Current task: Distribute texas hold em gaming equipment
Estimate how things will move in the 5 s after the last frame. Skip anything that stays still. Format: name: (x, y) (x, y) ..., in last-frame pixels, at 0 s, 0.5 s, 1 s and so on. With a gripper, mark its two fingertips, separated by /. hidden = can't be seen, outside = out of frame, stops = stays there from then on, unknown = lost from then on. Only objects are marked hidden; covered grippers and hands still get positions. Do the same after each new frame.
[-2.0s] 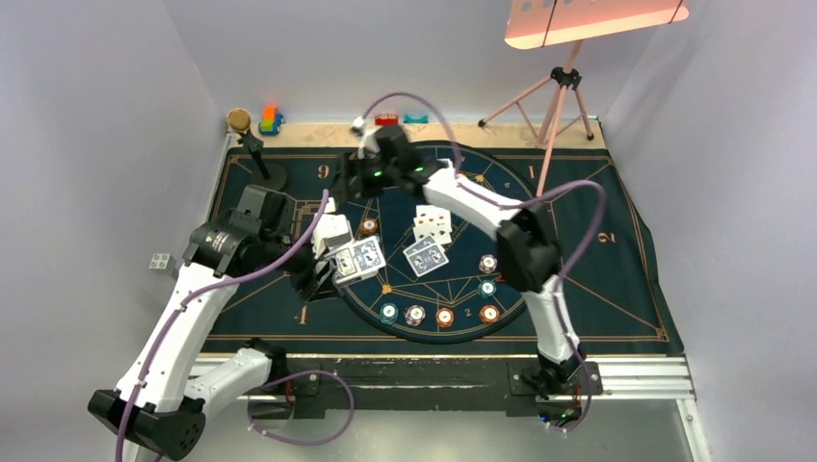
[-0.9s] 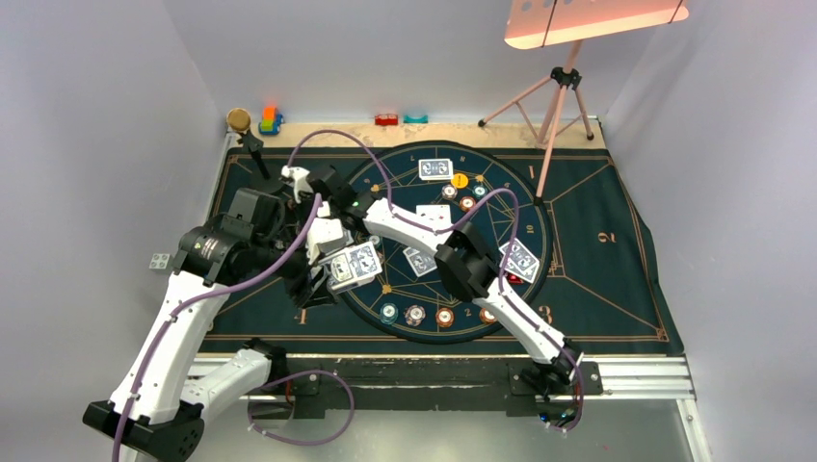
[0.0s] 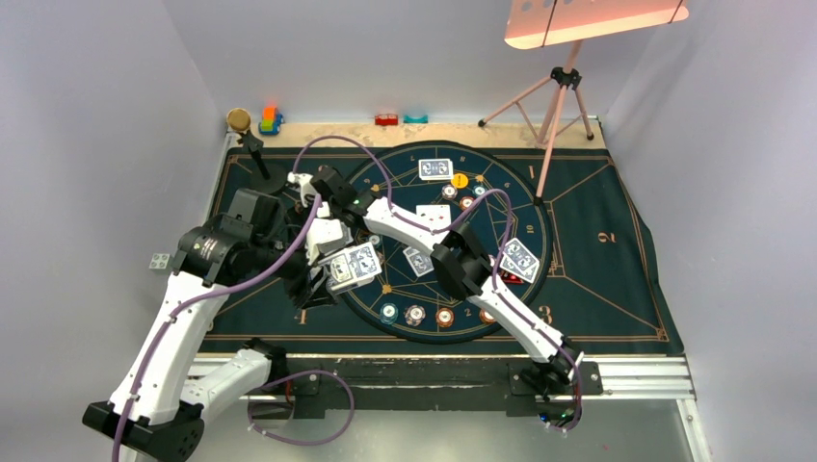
right gripper: (299, 239)/(292, 228) (296, 253)/(288, 245) (292, 259)/(283, 251) (287, 262)/(277, 254) (293, 271)/(283, 265) (298, 280)/(287, 275) (306, 309)/(293, 299) (334, 327)/(320, 309) (392, 287)/(377, 267) (391, 288)/(377, 267) (385, 290)/(371, 267)

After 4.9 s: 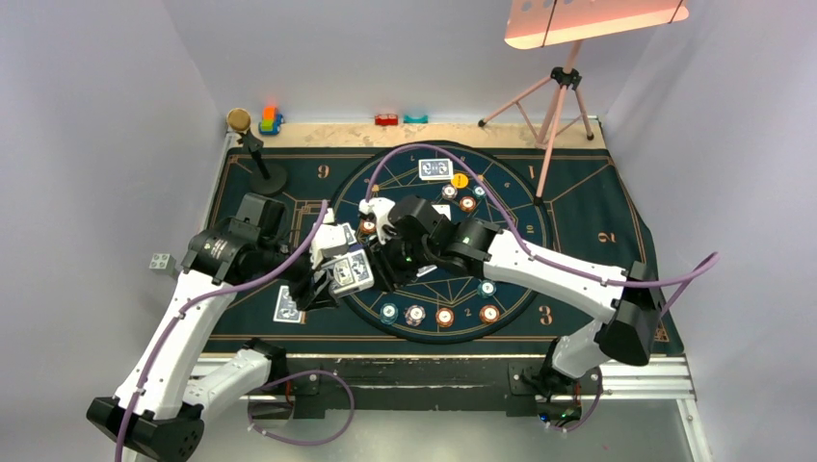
deck of blue-backed playing cards: (349, 273) (351, 269) (351, 265) (351, 263) (352, 260) (354, 259) (357, 257) (360, 279) (359, 298) (354, 305) (352, 308)
left gripper: (337, 301)/(332, 269) (338, 297)/(333, 265) (338, 293)/(334, 262) (338, 291)/(334, 260) (338, 290)/(335, 259) (339, 288)/(336, 257) (337, 283)/(334, 254) (332, 276)/(332, 248) (327, 271)/(331, 243) (325, 268)/(332, 241) (318, 262)/(324, 237)
right gripper: (383, 291)/(369, 268) (394, 275)/(381, 257) (379, 262)/(372, 249) (358, 262)/(353, 249) (373, 253)/(365, 244) (350, 259)/(342, 250) (351, 259)/(342, 251) (362, 277)/(353, 271) (368, 290)/(357, 288) (364, 291)/(350, 292) (413, 274)/(396, 269)

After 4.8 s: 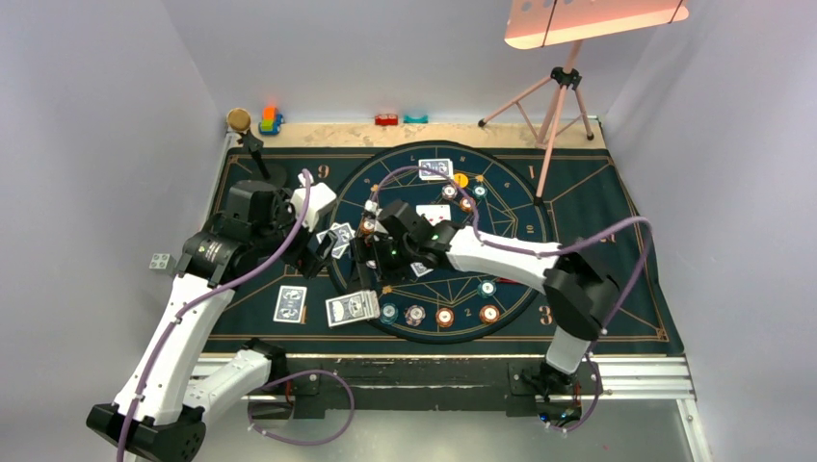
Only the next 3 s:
left gripper: (324, 267)/(332, 240) (309, 257)/(315, 234) (303, 250)/(308, 230) (307, 247)/(314, 228) (304, 246)/(313, 230) (300, 253)/(311, 237) (296, 259)/(309, 243)
right gripper: (371, 287)/(352, 285) (465, 258)/(450, 250) (530, 232)/(519, 221) (544, 218)/(533, 207) stops

